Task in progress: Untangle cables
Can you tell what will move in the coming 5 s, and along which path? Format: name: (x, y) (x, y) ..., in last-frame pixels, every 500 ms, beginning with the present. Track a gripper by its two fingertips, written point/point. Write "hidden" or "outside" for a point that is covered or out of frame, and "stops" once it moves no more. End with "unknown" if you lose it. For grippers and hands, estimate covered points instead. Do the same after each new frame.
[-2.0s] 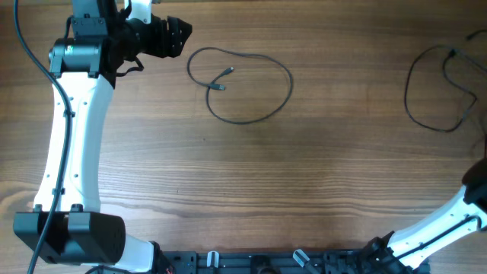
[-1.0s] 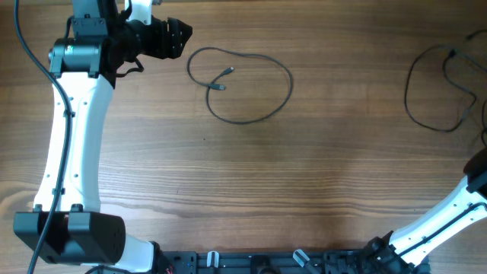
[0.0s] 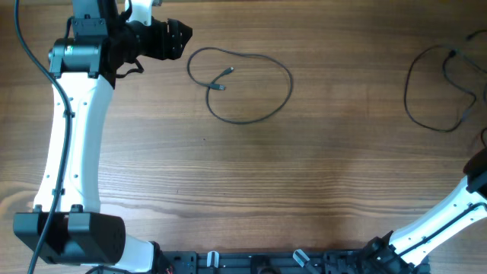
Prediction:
robot's left gripper: (164, 26)/(192, 32) (164, 26)/(192, 32) (164, 25)/(192, 33) (163, 25)/(192, 33) (163, 26)/(192, 34) (163, 28)/(192, 35) (162, 27)/(193, 35) (162, 27)/(193, 35) (164, 28)/(193, 36) (174, 38)/(202, 44) (171, 41)/(201, 48)
robot's right gripper: outside outside (474, 22)/outside (421, 28)/(455, 40) (371, 36)/(405, 42) (328, 46)/(364, 45) (306, 53)/(342, 48) (290, 48)/(324, 42) (283, 39)/(315, 33) (281, 30)/(313, 23) (275, 28)/(307, 20)

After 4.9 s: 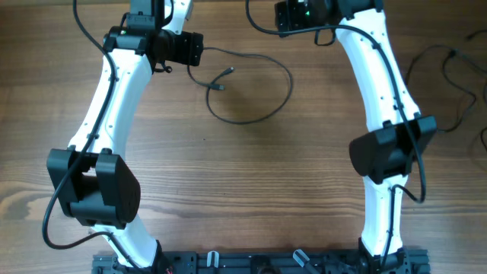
black USB cable: (238, 84) (238, 84) (238, 84) (238, 84) (238, 84) (238, 84) (238, 84) (238, 84) (238, 84) (224, 82) (214, 79)
robot's right gripper: (277, 24)/(309, 15) (275, 34)/(303, 27) (276, 50)/(295, 46) (277, 57)/(295, 54) (276, 62)/(294, 59) (277, 63)/(295, 60) (278, 73)/(295, 71) (278, 72)/(295, 70) (284, 74)/(290, 74) (269, 71)/(270, 71) (244, 57)/(244, 57)

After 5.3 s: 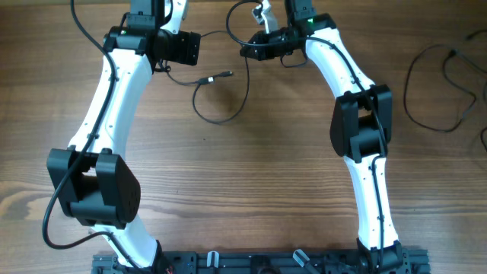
black USB cable: (211, 75) (228, 58) (240, 46) (274, 27) (316, 11) (346, 46) (402, 59) (440, 79) (467, 102) (473, 121) (474, 140)
robot's right gripper: (242, 52)/(242, 52) (263, 20)/(263, 20) (275, 2)/(275, 2) outside outside outside outside outside outside outside outside

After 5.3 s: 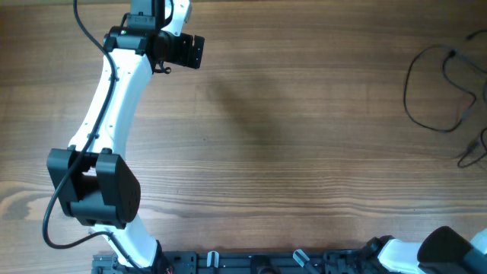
black USB cable: (475, 152) (471, 165) (470, 170) (470, 170) (470, 170) (470, 170) (471, 170) (473, 177) stops

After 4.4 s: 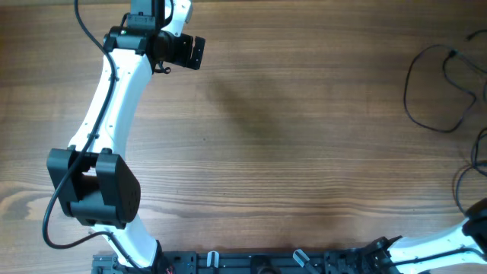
robot's left gripper: (167, 41)/(203, 52) (167, 39)/(203, 50) (163, 31)/(200, 43) (142, 21)/(185, 31) (134, 21)/(179, 27) (129, 19)/(175, 21) (133, 21)/(178, 22) stops
robot's right gripper: outside outside (484, 28)/outside (394, 27)/(432, 32) (343, 25)/(378, 26) (339, 30)/(374, 30) (335, 30)/(378, 31) stops

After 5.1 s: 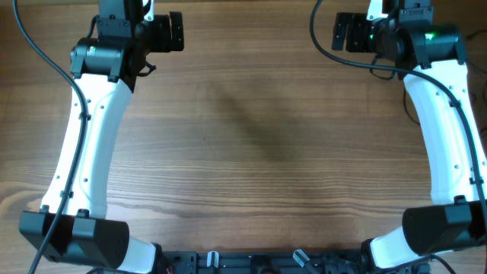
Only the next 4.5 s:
robot's left gripper: (133, 22)/(178, 24) (133, 25)/(178, 27) (132, 21)/(178, 23) (118, 42)/(168, 45) (112, 106)/(158, 102) (112, 139)/(156, 135) (110, 153)/(153, 148) (115, 153)/(156, 148) (123, 145)/(161, 140) (125, 148)/(162, 142)

